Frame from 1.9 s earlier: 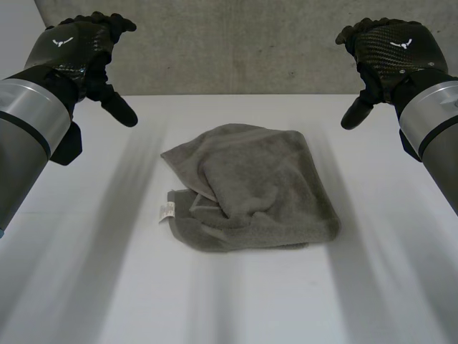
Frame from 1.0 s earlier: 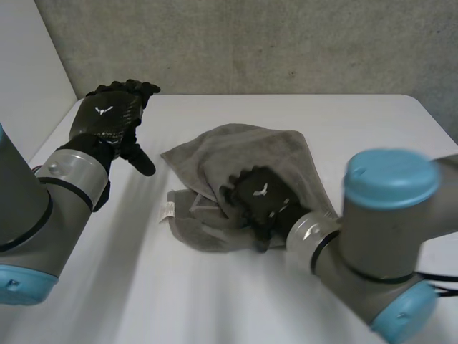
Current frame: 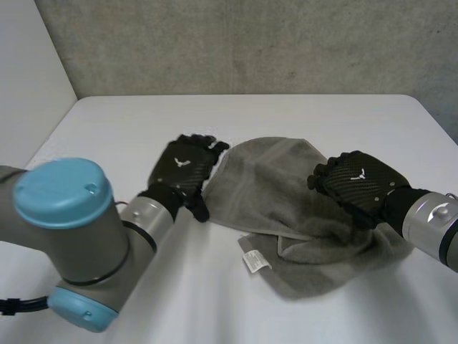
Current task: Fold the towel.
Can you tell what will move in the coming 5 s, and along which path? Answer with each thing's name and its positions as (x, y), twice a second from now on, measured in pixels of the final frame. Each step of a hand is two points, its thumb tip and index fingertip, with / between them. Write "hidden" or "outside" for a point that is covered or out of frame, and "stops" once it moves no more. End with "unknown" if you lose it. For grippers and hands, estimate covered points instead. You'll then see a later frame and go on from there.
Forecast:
gray towel: (303, 215) (307, 217) (310, 218) (311, 218) (311, 217) (311, 217) (311, 215) (267, 207) (243, 205) (234, 195) (238, 153)
left hand: (204, 218)/(226, 146) (220, 230)/(247, 168) (238, 237)/(266, 182) (249, 236)/(273, 187) (254, 232)/(275, 191) (258, 229)/(276, 194) (256, 226)/(274, 195) (178, 117)/(186, 99) (139, 97)/(147, 84) (120, 99)/(129, 90) (105, 102)/(114, 90)
right hand: (347, 217)/(311, 185) (324, 281)/(285, 236) (315, 303)/(282, 265) (315, 296)/(290, 268) (315, 289)/(294, 264) (315, 281)/(298, 260) (317, 274)/(300, 253) (362, 135)/(351, 124) (329, 222)/(301, 181) (307, 285)/(274, 233) (331, 138)/(320, 125)

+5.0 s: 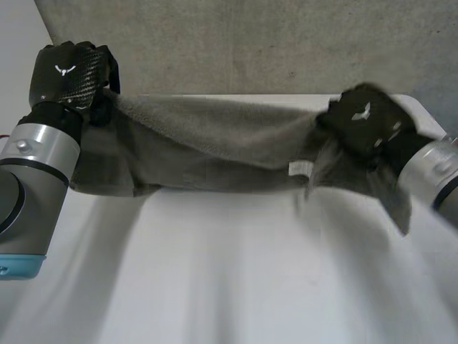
gray towel: (238, 153) (250, 196) (240, 68) (242, 151) (245, 186) (247, 186) (249, 186) (249, 182) (252, 187) (256, 193) (262, 188)
left hand: (105, 102)/(114, 90) (130, 165)/(139, 154) (99, 18)/(104, 6) (126, 141)/(134, 129) (136, 167)/(144, 156) (135, 171)/(143, 160) (134, 172)/(142, 162) (134, 173)/(141, 163) (135, 175)/(143, 165) (136, 177)/(144, 168) (128, 174)/(137, 164)
right hand: (331, 138)/(320, 125) (374, 183)/(363, 171) (378, 16)/(366, 7) (327, 144)/(314, 133) (329, 199)/(315, 185) (313, 238)/(288, 212) (302, 247)/(282, 223) (343, 219)/(330, 199) (362, 231)/(339, 199) (345, 258)/(318, 225) (363, 215)/(349, 199)

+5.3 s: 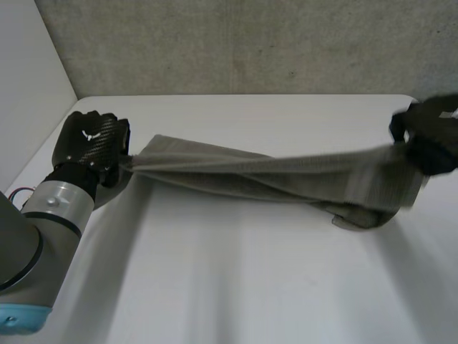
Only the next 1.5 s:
gray towel: (270, 179) (260, 139) (249, 92) (230, 171)
left hand: (116, 168)/(125, 156) (138, 206)/(150, 188) outside (152, 190)/(162, 172)
right hand: (406, 153)/(396, 138) (383, 205)/(369, 193) outside (331, 199)/(318, 183)

